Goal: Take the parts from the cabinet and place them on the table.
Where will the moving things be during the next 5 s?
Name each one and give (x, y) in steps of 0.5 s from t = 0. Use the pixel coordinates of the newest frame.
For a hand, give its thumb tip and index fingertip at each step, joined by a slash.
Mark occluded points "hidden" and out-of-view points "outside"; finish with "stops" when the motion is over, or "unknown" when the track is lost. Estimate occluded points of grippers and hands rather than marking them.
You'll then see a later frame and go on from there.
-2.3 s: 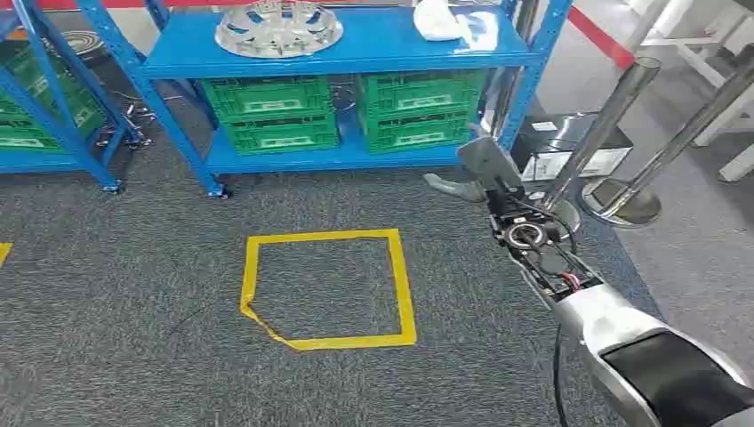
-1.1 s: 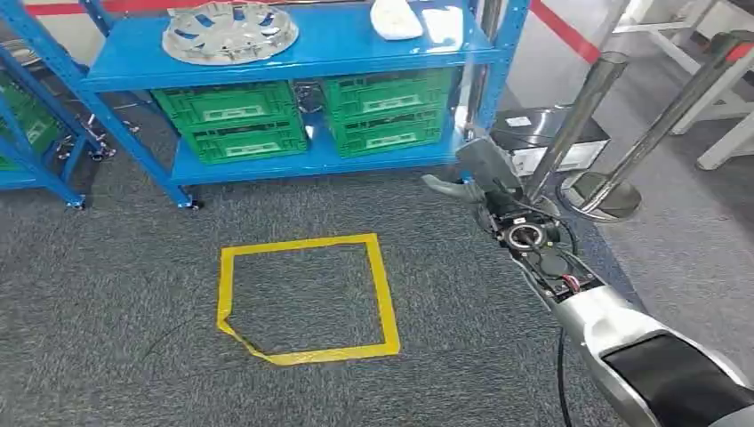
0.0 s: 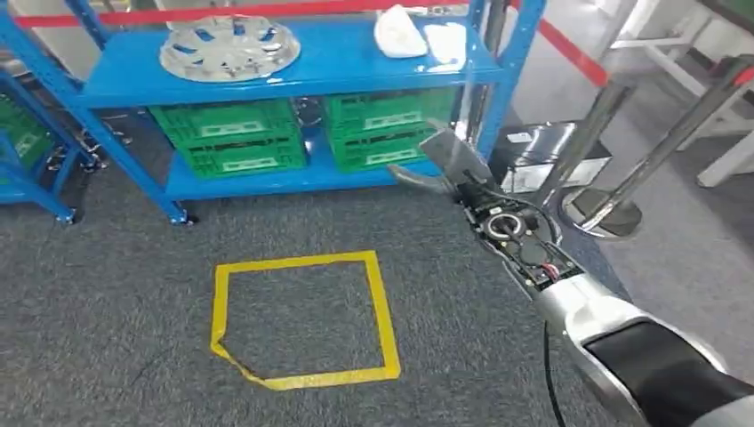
white curved plastic cover: (399, 33) (405, 39) (411, 45) (417, 50) (420, 55) (413, 60) (421, 67) (432, 74) (430, 81) (446, 90) (434, 92)
right robot hand: (389, 168)/(429, 120) (404, 162)/(431, 124) (419, 156)/(433, 128) (429, 152)/(433, 131) (417, 155)/(425, 133) (413, 168)/(443, 133) (419, 177)/(464, 130) (429, 167)/(471, 124) (430, 163)/(471, 124) (431, 179)/(477, 128) (425, 177)/(471, 125)

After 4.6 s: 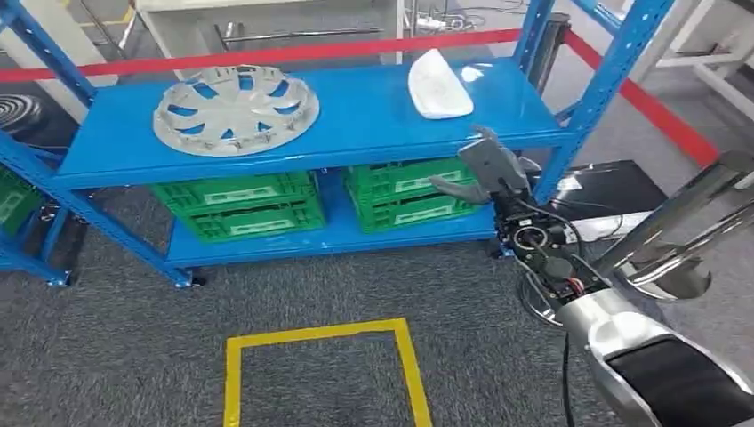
white curved plastic cover: (438, 87) (432, 93) (442, 104) (438, 112) (458, 125) (445, 130) (479, 145) (484, 154) (489, 164) (469, 166) (448, 168)
right robot hand: (430, 179)/(475, 127) (424, 177)/(470, 124) (436, 179)/(483, 126) (426, 175)/(472, 120) (439, 176)/(486, 123) (433, 175)/(479, 121) (441, 177)/(489, 124) (443, 176)/(491, 122) (444, 176)/(492, 120) (439, 176)/(486, 121) (434, 176)/(479, 122)

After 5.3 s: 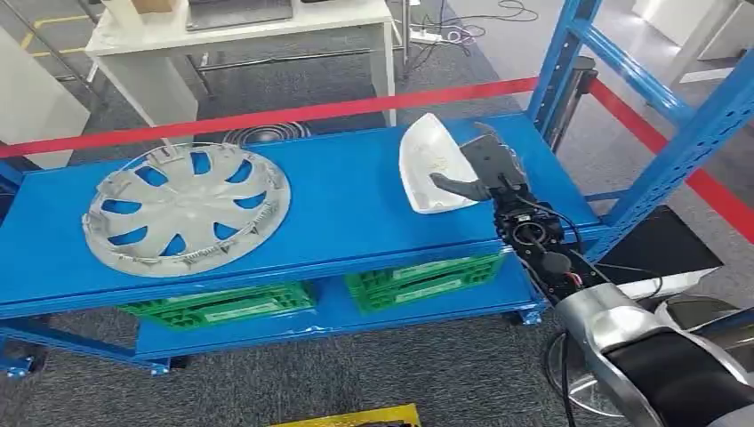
white curved plastic cover: (436, 169) (445, 168) (451, 168) (452, 168) (452, 168) (452, 168) (452, 168) (456, 167) (467, 168) (480, 176) (494, 184)
right robot hand: (431, 176)/(475, 123) (425, 178)/(469, 124) (419, 189)/(454, 134) (413, 207)/(434, 153) (410, 222)/(419, 171) (414, 226)/(423, 174) (423, 227)/(436, 177) (430, 224)/(443, 182) (435, 216)/(442, 189) (433, 213)/(440, 186) (432, 210)/(439, 183)

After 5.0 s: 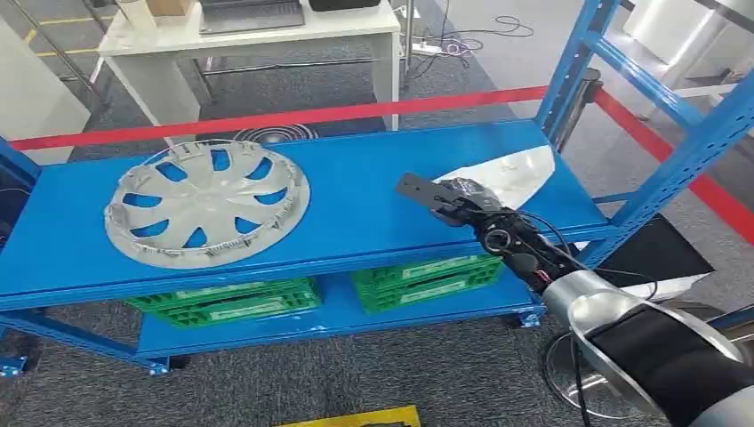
white curved plastic cover: (494, 184) (483, 144) (442, 124) (346, 142) (262, 172) (231, 201) (224, 229) (217, 256) (216, 262) (220, 266) (202, 270)
right robot hand: (432, 210)/(439, 183) (419, 180)/(420, 158) (389, 164)/(389, 145) (335, 178)/(338, 158) (294, 205)/(296, 180) (280, 229)/(281, 202) (275, 253)/(275, 226) (270, 277)/(270, 250) (269, 284)/(268, 257) (273, 287)/(272, 261) (258, 290)/(256, 264)

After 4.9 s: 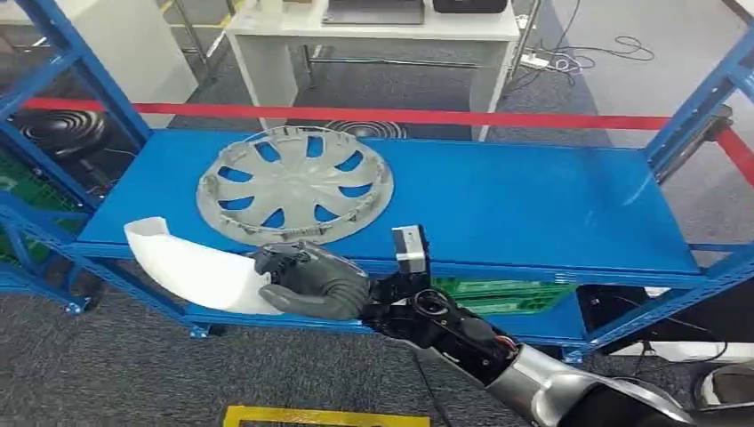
white curved plastic cover: (204, 270) (194, 268) (188, 267) (192, 266) (187, 270) (204, 265) (191, 268) (208, 266) (211, 268) (212, 271) (199, 276)
right robot hand: (259, 290)/(257, 264) (253, 287)/(251, 261) (247, 286)/(245, 260) (248, 283)/(246, 258) (243, 288)/(239, 263) (254, 284)/(251, 259) (244, 287)/(242, 262) (255, 284)/(251, 259) (256, 285)/(252, 260) (256, 286)/(251, 263) (242, 289)/(237, 266)

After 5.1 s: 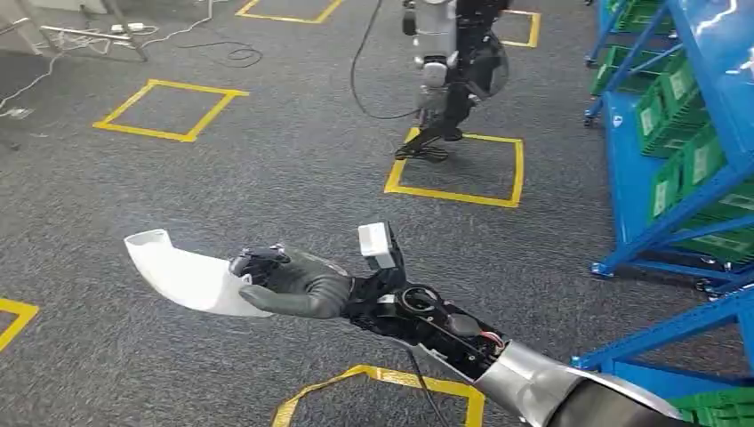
white curved plastic cover: (196, 277) (202, 279) (191, 281) (187, 285) (184, 287) (193, 286) (186, 287) (187, 287) (191, 289) (193, 295) (207, 288)
right robot hand: (239, 290)/(233, 267) (245, 292)/(239, 268) (233, 293)/(226, 268) (230, 296)/(223, 271) (227, 298)/(220, 274) (234, 298)/(227, 274) (227, 301)/(220, 276) (230, 301)/(223, 275) (233, 301)/(226, 276) (231, 306)/(224, 281) (246, 301)/(242, 276)

